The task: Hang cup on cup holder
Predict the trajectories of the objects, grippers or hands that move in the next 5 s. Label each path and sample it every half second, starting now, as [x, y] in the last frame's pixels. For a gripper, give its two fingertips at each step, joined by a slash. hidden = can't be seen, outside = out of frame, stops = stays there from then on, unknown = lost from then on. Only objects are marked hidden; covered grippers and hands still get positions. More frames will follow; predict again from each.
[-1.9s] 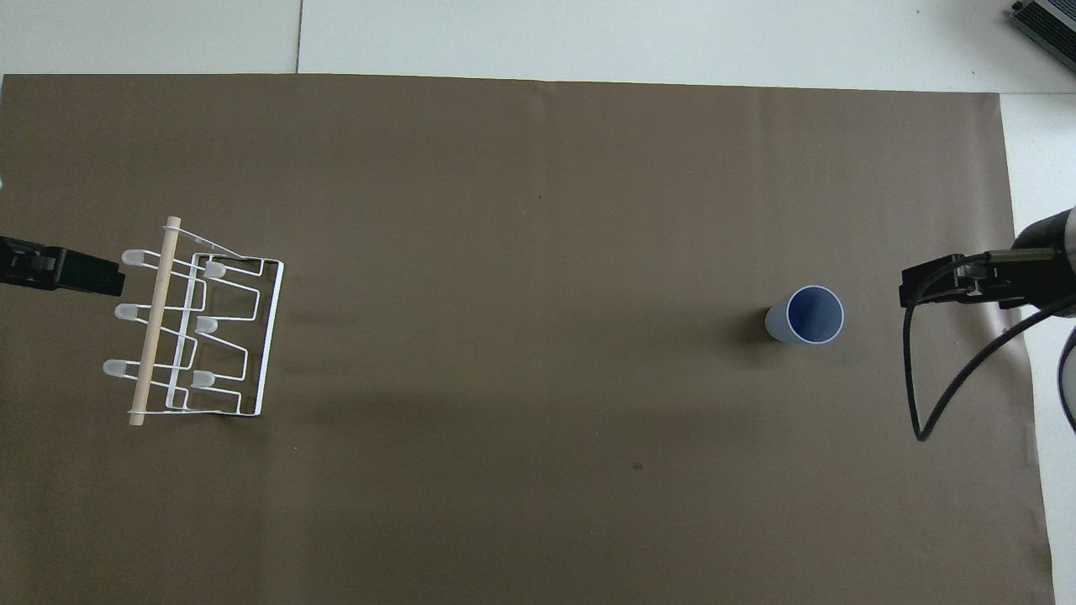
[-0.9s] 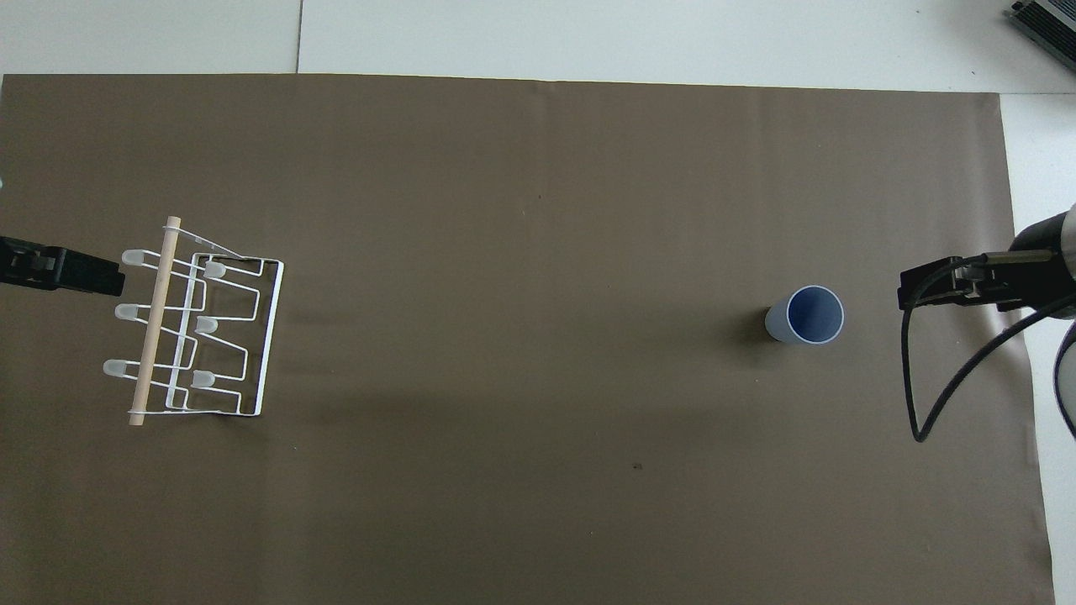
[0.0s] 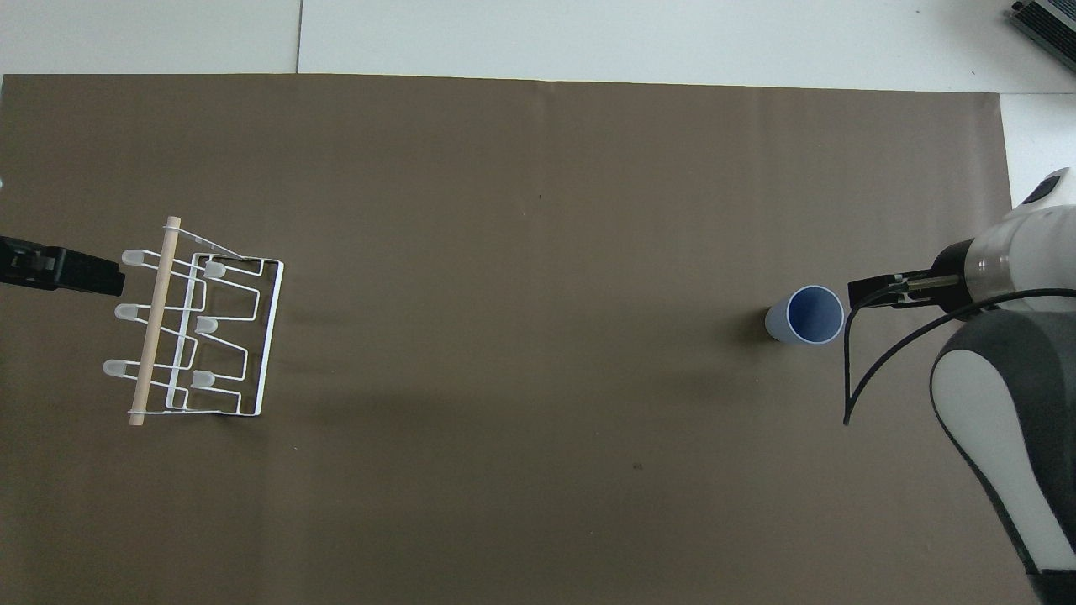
blue plastic cup: [805, 316] [805, 316] [805, 316] [805, 316] [805, 316] [804, 313] [789, 264] [721, 213] [649, 201] [573, 222] [517, 240]
robot's left gripper: [111, 282]/[16, 270] [113, 282]/[17, 270] [119, 283]/[23, 269] [126, 283]/[31, 269] [127, 283]/[32, 269] [127, 283]/[33, 269] [128, 284]/[33, 269] [123, 285]/[28, 270] [117, 304]/[21, 292] [151, 296]/[59, 280] [276, 319]/[210, 259]
robot's right gripper: [931, 291]/[855, 296] [895, 303]/[831, 313] [879, 306]/[820, 316] [864, 307]/[815, 314] [846, 311]/[824, 314] [835, 312]/[833, 312] [830, 262]/[828, 262] [756, 226]/[755, 225] [681, 221]/[681, 219] [606, 252]/[606, 250] [549, 270]/[548, 267]

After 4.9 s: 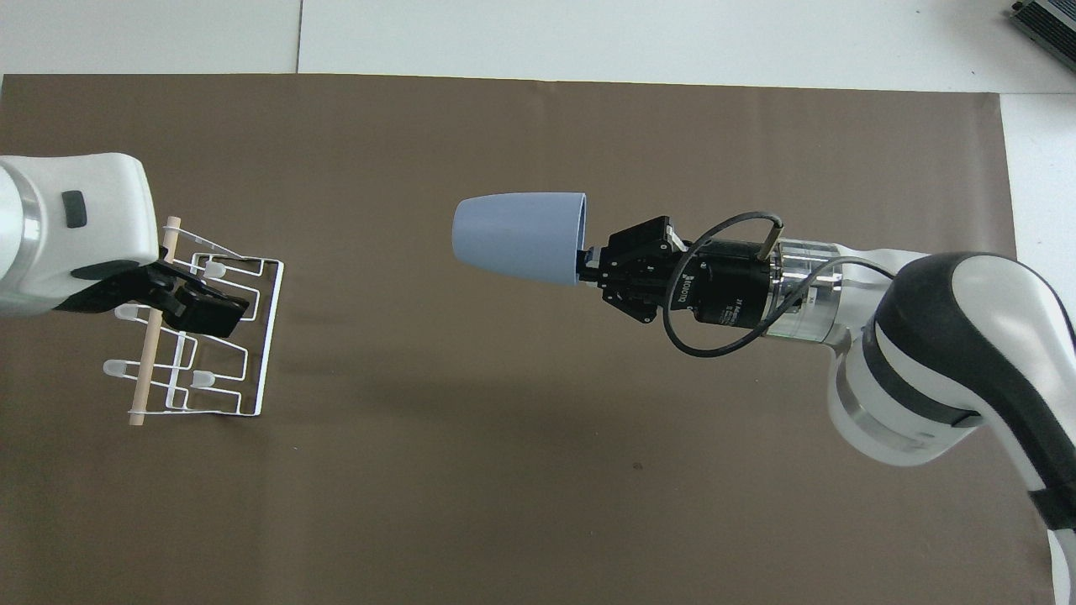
blue plastic cup: [521, 237] [506, 249] [507, 250] [505, 261] [500, 278] [502, 280] [506, 280] [509, 284] [510, 286] [496, 288] hidden
robot's left gripper: [233, 306]/[157, 258] [361, 347]/[320, 265] [461, 366]/[431, 273] [455, 341]/[427, 248] [459, 327]/[429, 232] [483, 318]/[455, 229] [523, 325]/[490, 236] [526, 326]/[496, 245] [523, 322]/[495, 251] [504, 328]/[476, 259] [359, 311]/[329, 245]
robot's right gripper: [560, 263]/[560, 260] [545, 275]/[545, 273] [547, 276]/[546, 274] [545, 284]/[545, 282] [543, 299]/[543, 297] [547, 297]/[546, 295] [546, 298]/[546, 296] [551, 301]/[550, 299] [559, 305]/[557, 291] [636, 315]/[621, 281] [768, 301]/[722, 290]

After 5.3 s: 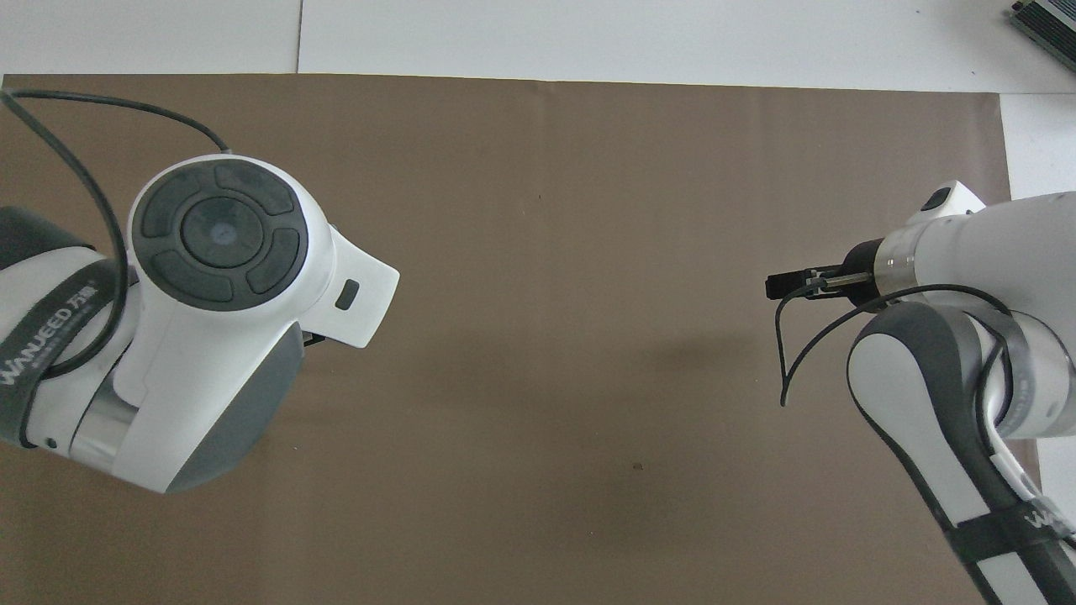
robot's left gripper: [299, 303]/[273, 236] [233, 289]/[221, 223] [195, 299]/[195, 235] [183, 292]/[186, 227] [182, 286]/[191, 224] [179, 286]/[188, 224] [176, 289]/[187, 228] [177, 292]/[189, 220] [180, 289]/[186, 214] [187, 286]/[161, 207] [189, 277]/[116, 224]
robot's right gripper: [835, 281]/[772, 286] [868, 256]/[791, 259] [964, 248]/[869, 250] [977, 263]/[882, 264] [984, 266]/[889, 269] [1012, 271]/[918, 275] [1002, 273]/[907, 275] stops

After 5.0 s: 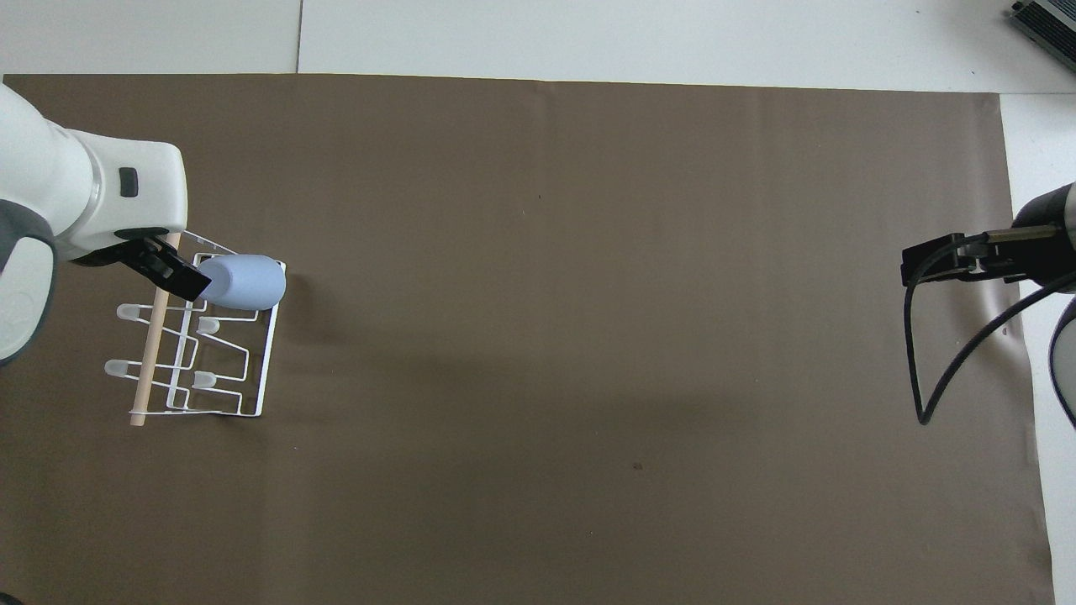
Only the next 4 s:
robot's left gripper: [189, 277]/[116, 224] [172, 288]/[83, 254] [159, 297]/[65, 275] [143, 295]/[45, 278] [159, 293]/[65, 280] [157, 292]/[63, 280] [130, 293]/[35, 286] stops

